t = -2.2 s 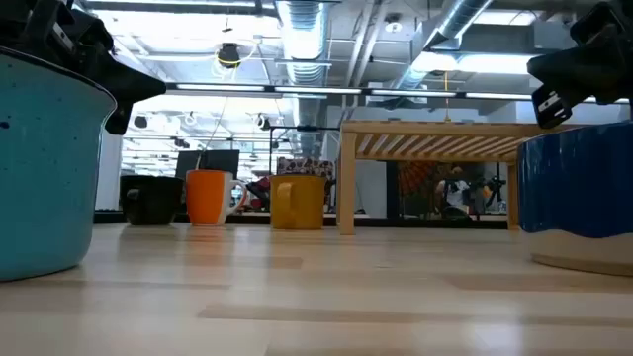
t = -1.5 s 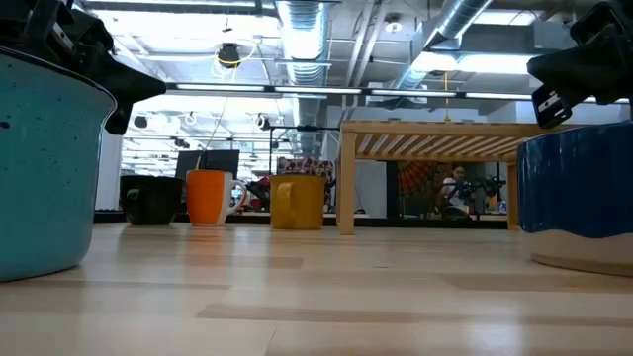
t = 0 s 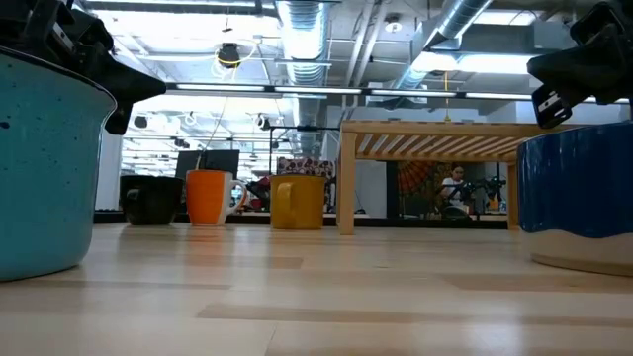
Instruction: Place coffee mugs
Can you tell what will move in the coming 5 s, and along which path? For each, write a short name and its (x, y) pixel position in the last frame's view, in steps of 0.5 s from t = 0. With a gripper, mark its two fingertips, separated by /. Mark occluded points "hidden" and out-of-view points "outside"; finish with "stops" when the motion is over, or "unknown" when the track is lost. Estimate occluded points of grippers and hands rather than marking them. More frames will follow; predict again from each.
orange and white mug: (213, 198) (213, 198) (213, 198) (213, 198) (213, 198) (213, 198) (201, 197) (226, 135) (297, 63) (356, 61) (339, 32)
black mug: (151, 200) (151, 200) (151, 200) (151, 200) (151, 200) (151, 200) (139, 200) (133, 200) stops
robot's left gripper: (165, 90)/(165, 90) (166, 89)/(166, 89) (172, 39)/(172, 38) (218, 106)/(227, 99) (220, 155)/(231, 149) (205, 180)/(214, 178) (207, 181)/(207, 181) (238, 112)/(238, 112) (301, 44)/(301, 44) (355, 37)/(355, 37) outside

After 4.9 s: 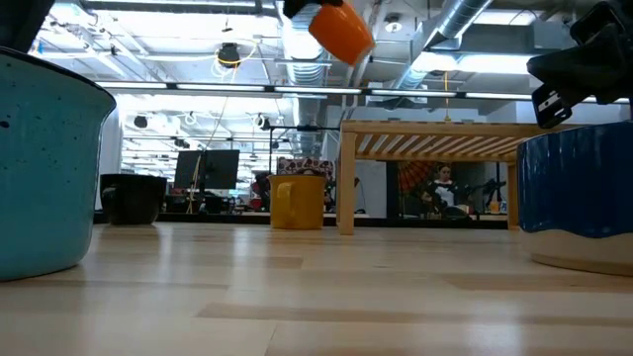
orange and white mug: (342, 32) (333, 37) (336, 50) (332, 55) (336, 54) (338, 57) (342, 62) (356, 65) (360, 75) (351, 96) (345, 119)
robot's left gripper: (339, 2)/(339, 2) (335, 21)/(335, 21) (328, 28)/(328, 28) (324, 30)/(324, 30) (328, 30)/(328, 30) (330, 36)/(330, 36) (332, 37)/(332, 35) (326, 27)/(327, 23) outside outside outside
robot's right gripper: (529, 68)/(526, 71) outside outside (383, 22)/(391, 39) (360, 23)/(364, 40) (356, 23)/(359, 35) (358, 31)/(360, 37) (375, 35)/(377, 39) (372, 51)/(374, 55) (362, 89)/(365, 92) (361, 102)/(364, 104)

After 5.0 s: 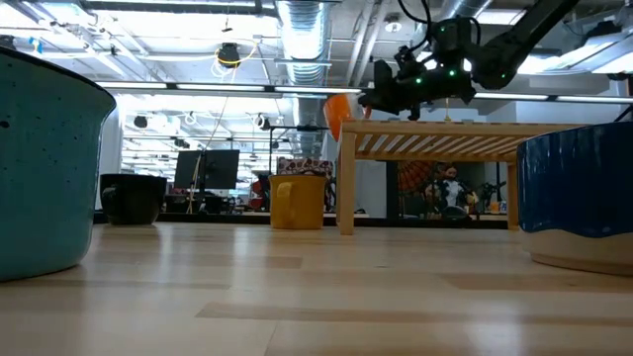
orange and white mug: (345, 119) (355, 123) (357, 122) (359, 121) (360, 121) (361, 121) (362, 121) (364, 122) (370, 122) stops
robot's right gripper: (361, 102)/(364, 104) (362, 112)/(366, 115) (366, 113)/(370, 116) (373, 116)/(377, 118) (376, 118)/(380, 120) (374, 114)/(379, 116) (372, 114)/(376, 117) (377, 117)/(380, 119) (391, 111)/(395, 113) (390, 112)/(398, 117) (407, 104)/(415, 109)

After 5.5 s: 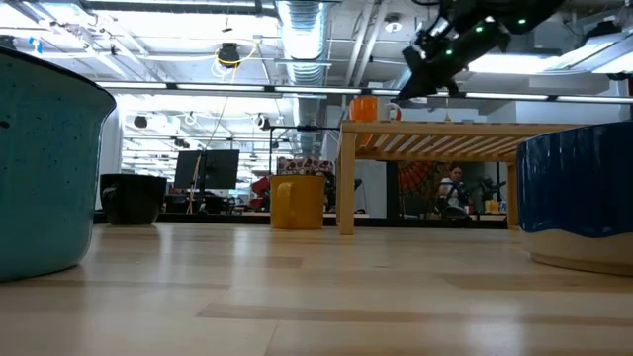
robot's left gripper: outside outside outside outside outside (301, 10)/outside (251, 97)/(257, 92) (160, 162)/(173, 161) (118, 173)/(135, 174) (87, 191)/(117, 195) (91, 207)/(120, 210)
robot's right gripper: (399, 99)/(399, 99) (392, 110)/(392, 110) (384, 119)/(385, 119) (378, 115)/(378, 115) (377, 114)/(377, 114) (418, 79)/(418, 79) (426, 60)/(427, 60) (422, 64)/(423, 66) stops

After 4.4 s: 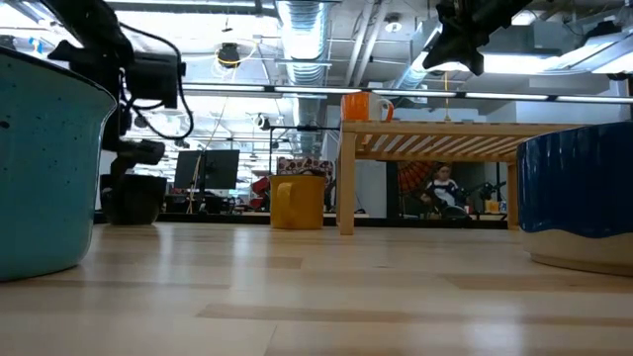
black mug: (133, 200) (133, 200) (139, 199) (189, 141) (293, 106) (375, 80) (372, 94) (370, 103) stops
robot's left gripper: (86, 188)/(114, 192) (92, 205)/(122, 207) (121, 197)/(128, 198) (165, 133)/(170, 131) (276, 70)/(278, 67) (345, 93)/(349, 91) (341, 100)/(345, 99) (343, 98)/(351, 95) (313, 56)/(320, 50) (277, 22)/(284, 9) (267, 4)/outside
robot's right gripper: (423, 65)/(423, 66) (423, 65)/(423, 66) (423, 65)/(423, 66) (419, 61)/(419, 62) (411, 42)/(411, 44) (411, 23)/(412, 24) (411, 23)/(412, 24) (411, 23)/(412, 24) (412, 24)/(413, 27) (503, 9)/(502, 41) (592, 65)/(612, 100)

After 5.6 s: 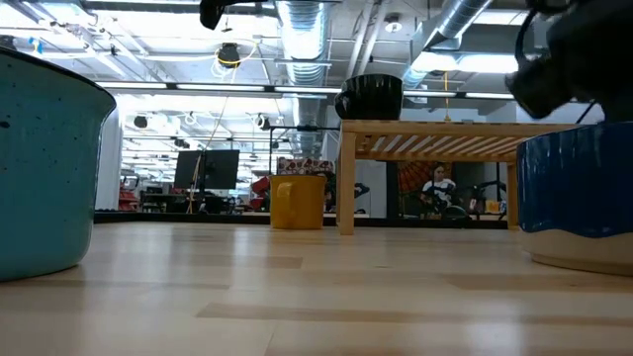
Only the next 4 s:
dark blue mug with beige base: (598, 199) (543, 138) (488, 78) (443, 46) (440, 104) (436, 117) stops
robot's right gripper: outside outside outside (451, 63)/(453, 64) (442, 111)/(444, 111) (435, 118)/(442, 119) (442, 110)/(449, 110) (439, 63)/(445, 69) outside/(429, 12)

